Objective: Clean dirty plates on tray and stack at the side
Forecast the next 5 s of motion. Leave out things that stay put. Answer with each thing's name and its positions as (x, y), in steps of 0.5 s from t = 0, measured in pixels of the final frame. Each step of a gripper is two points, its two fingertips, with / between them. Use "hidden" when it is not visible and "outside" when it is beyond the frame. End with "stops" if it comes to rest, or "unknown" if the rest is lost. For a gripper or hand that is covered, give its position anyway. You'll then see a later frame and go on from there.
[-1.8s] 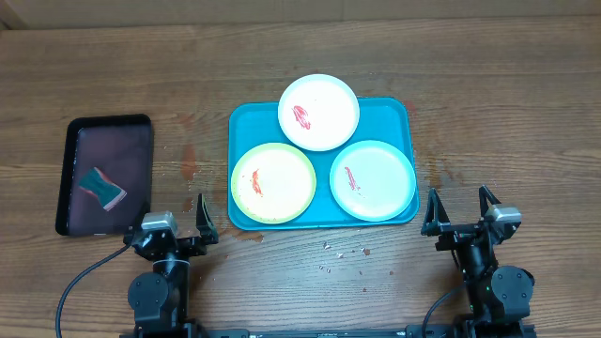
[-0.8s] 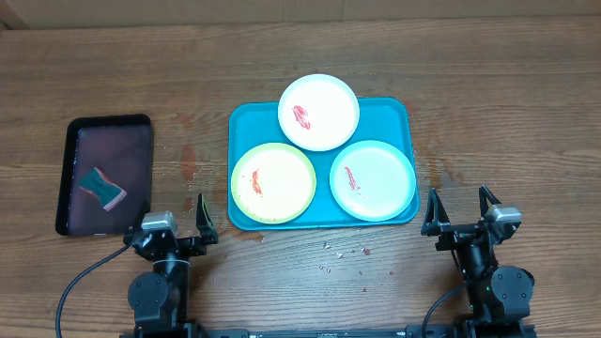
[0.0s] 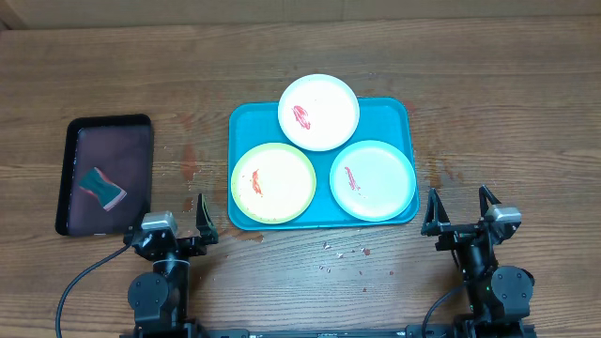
robot's left gripper: (150, 203)/(200, 196) (150, 203)/(200, 196) (150, 203)/(200, 196) (150, 203)/(200, 196) (150, 203)/(200, 196) (150, 203)/(200, 196) (208, 191)/(235, 223) (124, 167)/(183, 157) (71, 170)/(109, 131) (76, 216)/(104, 180) (90, 201)/(115, 171)

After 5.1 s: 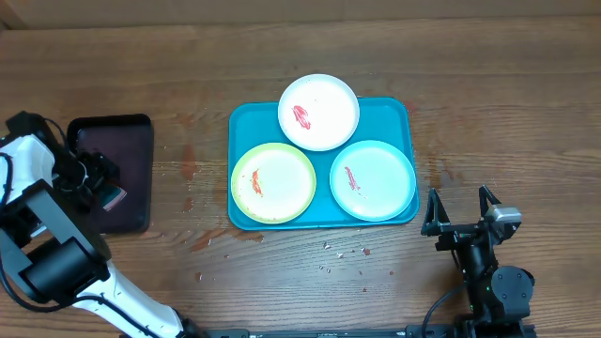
robot's left gripper: (93, 207)/(118, 178) (110, 201)/(115, 194) (94, 199)/(122, 166) (97, 184)/(102, 179) (88, 188)/(102, 173) (91, 210)/(118, 181) (106, 209)/(129, 181) (85, 199)/(114, 166) (84, 187)/(99, 171) (97, 202)/(113, 184) (101, 217)/(128, 186)

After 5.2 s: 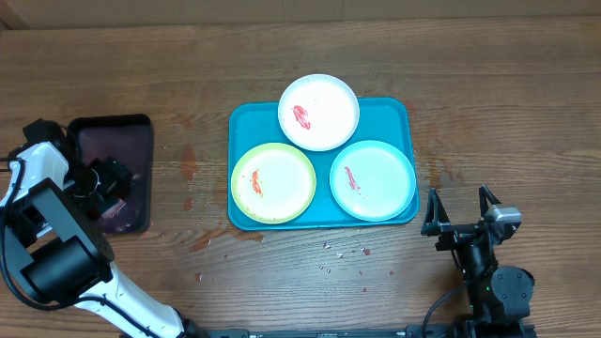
green and pink sponge: (104, 197) (103, 196) (106, 197) (109, 199) (110, 199) (107, 191) (107, 164) (107, 137) (193, 157) (278, 182) (278, 183)
robot's left gripper: (99, 216)/(128, 183) (98, 189)/(99, 187) (111, 200)/(112, 200) (119, 209)/(122, 206) (103, 208)/(123, 185) (96, 181)/(96, 181) (92, 154)/(92, 154) (87, 121)/(87, 121) (261, 154)/(261, 154) (279, 181)/(285, 181) (258, 160)/(277, 153)
robot's right gripper: (433, 190)/(480, 188) (433, 191)/(480, 188) (433, 190)/(480, 188) (433, 190)/(480, 188) (433, 191)/(480, 188) (433, 191)/(480, 188) (433, 190)/(480, 188) (433, 190)/(480, 188) (437, 187)/(485, 185) (428, 200)/(466, 181) (405, 136)/(441, 133)

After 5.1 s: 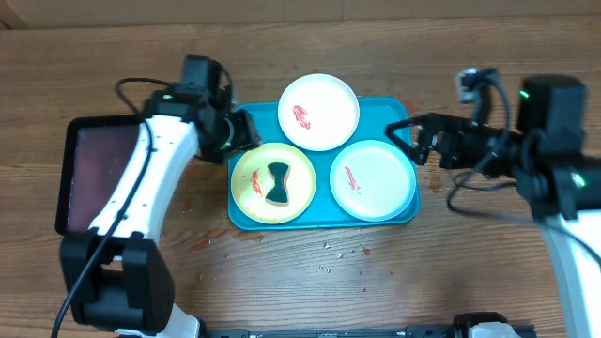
green and pink sponge: (278, 183) (278, 183) (278, 183) (278, 183) (279, 184) (280, 184) (276, 177) (271, 165) (265, 153) (267, 158) (270, 168)
robot's left gripper: (242, 151)/(262, 143) (233, 178)/(248, 172) (234, 175)/(248, 168) (248, 168)/(262, 163) (266, 176)/(279, 172) (272, 184)/(284, 180) (276, 182)/(289, 179) (269, 186)/(269, 185) (257, 146)/(258, 146) (272, 177)/(273, 177) (237, 172)/(237, 171)
robot's right gripper: (386, 135)/(415, 135) (302, 166)/(331, 162) (311, 168)/(327, 167) (315, 176)/(321, 176) (317, 179)/(318, 179) stops

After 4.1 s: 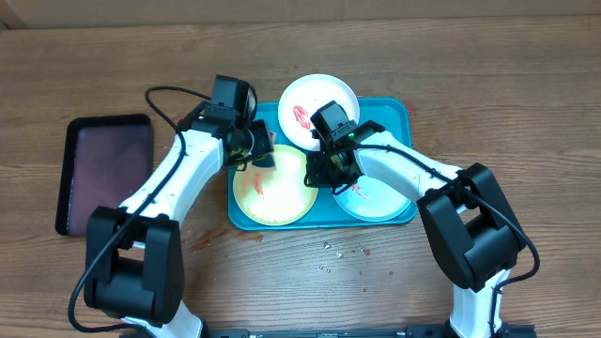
green and pink sponge: (264, 150) (267, 160) (271, 170) (272, 180) (264, 181) (263, 163) (285, 169) (246, 147) (170, 172) (123, 187) (122, 188)
yellow plate: (275, 185) (274, 185) (273, 186) (272, 186) (272, 186) (273, 186) (274, 186) (278, 182) (276, 145) (270, 116) (283, 108)
robot's left gripper: (266, 148)/(266, 148) (270, 176)/(270, 176) (237, 171)/(237, 171) (279, 183)/(279, 183) (244, 187)/(244, 187) (272, 147)/(273, 147) (279, 167)/(279, 167) (230, 151)/(230, 151) (152, 165)/(152, 164) (114, 180)/(114, 179) (114, 180)/(114, 180)
robot's right gripper: (317, 181)/(318, 181) (317, 181)/(317, 181) (314, 182)/(315, 182) (315, 183)/(316, 183) (315, 183)/(315, 183) (315, 183)/(315, 183) (316, 182)/(316, 182) (319, 179)/(319, 179) (323, 125)/(324, 125) (299, 100)/(299, 100) (317, 117)/(317, 117)

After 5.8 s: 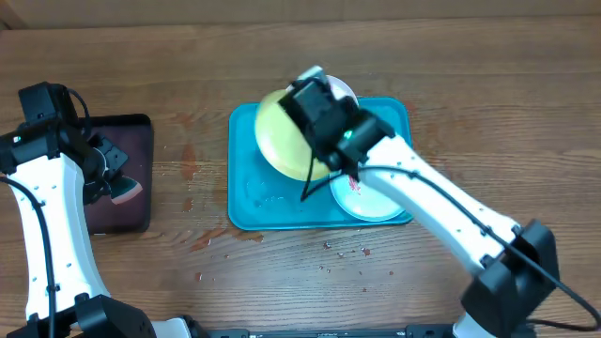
green and pink sponge: (120, 187) (120, 187) (120, 187) (121, 187) (127, 189) (131, 188) (131, 188) (131, 188) (131, 188) (154, 182) (211, 167)
yellow plate: (295, 135) (405, 96) (465, 123) (460, 129) stops
white plate: (318, 113) (318, 113) (318, 113) (318, 113) (318, 113) (313, 114) (294, 120) (294, 120) (292, 128) (286, 146) (279, 158)
robot's left gripper: (113, 178)/(113, 178) (113, 178)/(113, 177) (113, 177)/(113, 177) (113, 177)/(113, 177) (120, 183)/(121, 183) (124, 178)/(125, 178) (125, 178)/(125, 178) (125, 178)/(125, 178) (125, 178)/(125, 178) (147, 167)/(147, 167) (233, 148)/(233, 148)
robot's right gripper: (336, 116)/(336, 116) (476, 107)/(476, 108) (499, 147)/(499, 148) (448, 120)/(458, 128) (350, 94)/(377, 94) (341, 113)/(362, 113) (313, 143)/(332, 139) (318, 104)/(340, 100) (329, 117)/(332, 117) (324, 156)/(324, 156) (314, 163)/(314, 163)

